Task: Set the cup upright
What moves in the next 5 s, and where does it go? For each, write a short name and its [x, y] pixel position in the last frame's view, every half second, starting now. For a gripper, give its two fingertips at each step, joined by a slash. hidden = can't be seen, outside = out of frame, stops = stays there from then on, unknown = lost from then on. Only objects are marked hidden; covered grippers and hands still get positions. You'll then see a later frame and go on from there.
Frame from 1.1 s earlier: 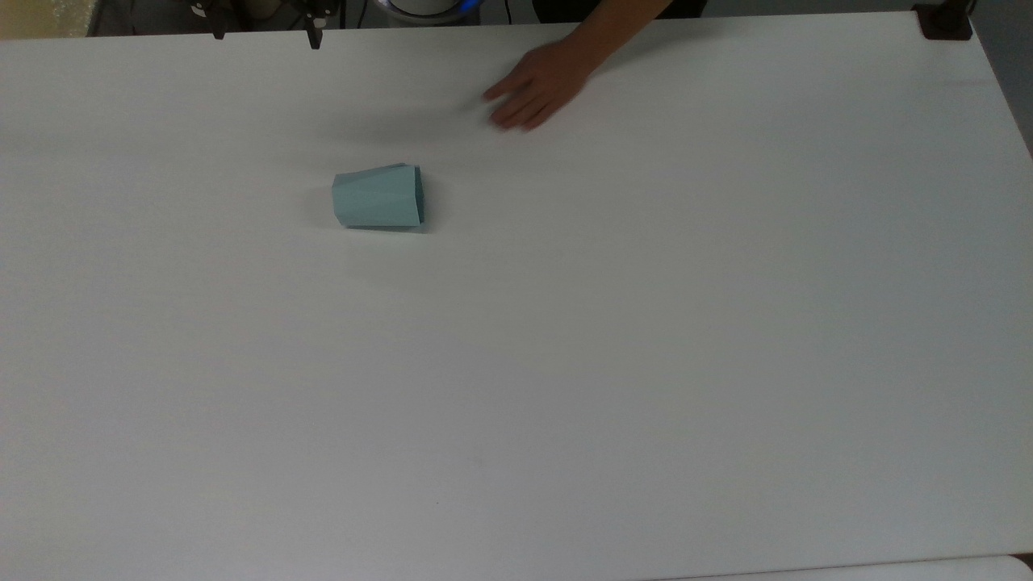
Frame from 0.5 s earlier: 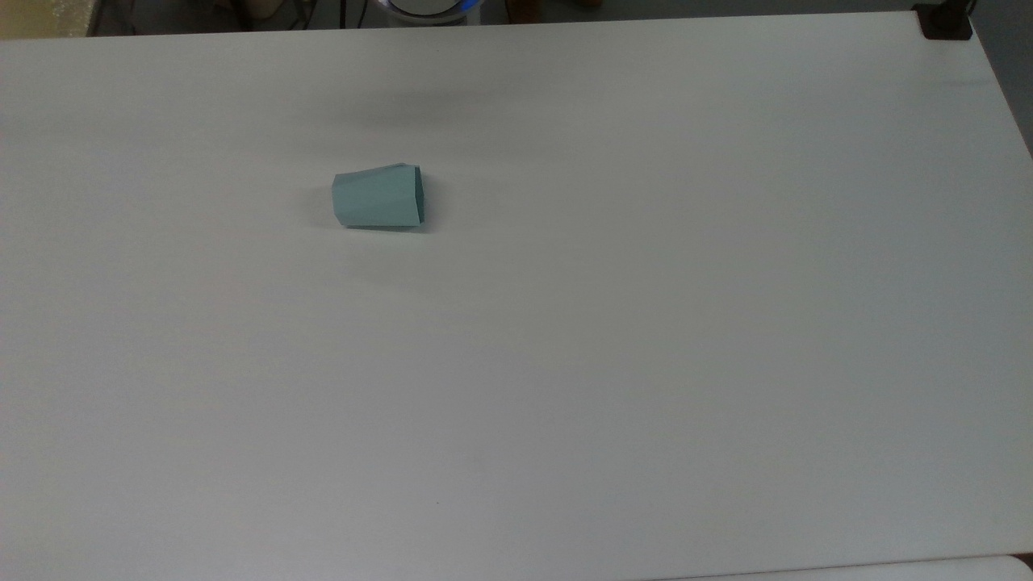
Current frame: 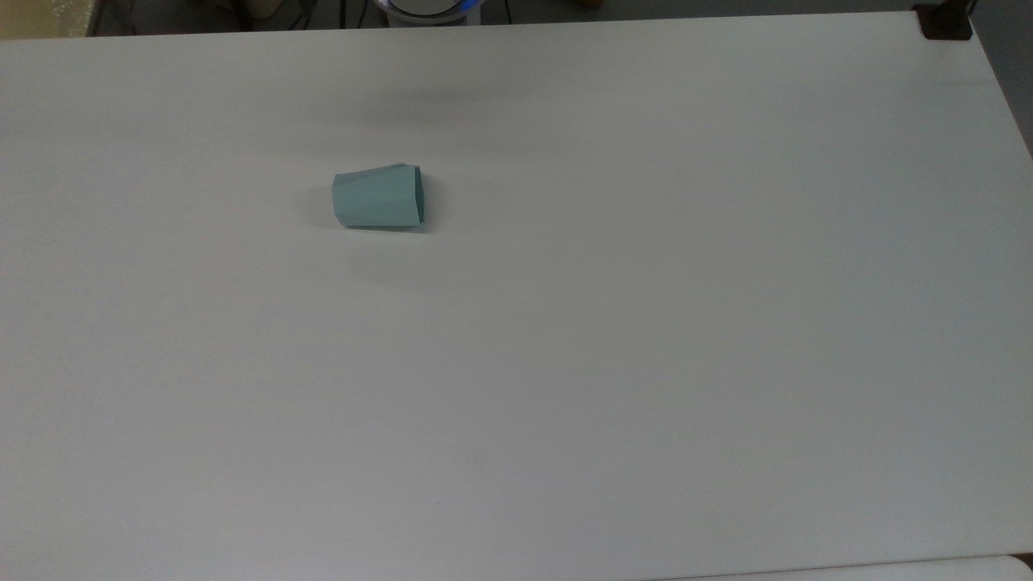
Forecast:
light blue faceted cup: [379, 195] [379, 195] [379, 195] [379, 195] [379, 195] [379, 195] [379, 195] [377, 197] [376, 197] [388, 189] [408, 166]
black robot gripper: outside outside [440, 89]/[513, 128] [458, 136]/[506, 176] [422, 156]/[465, 194] [387, 167]/[428, 203] [374, 176]/[402, 201] [370, 187]/[381, 195] [366, 186]/[378, 194] [371, 176]/[383, 183] [376, 155]/[387, 159]

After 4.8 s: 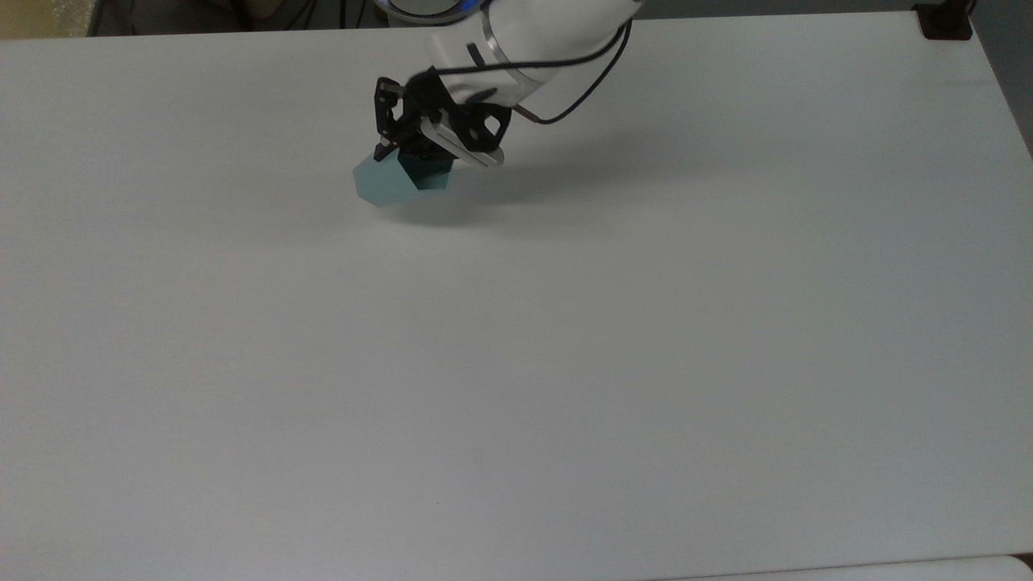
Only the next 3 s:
light blue faceted cup: [402, 173] [418, 156] [412, 173] [417, 187] [418, 197] stops
black robot gripper: [376, 158]/[387, 163] [376, 152]/[385, 154] [374, 173]/[381, 174] [380, 182]/[388, 184] [381, 193]/[393, 196] [360, 173]/[404, 187] [336, 150]/[408, 169]

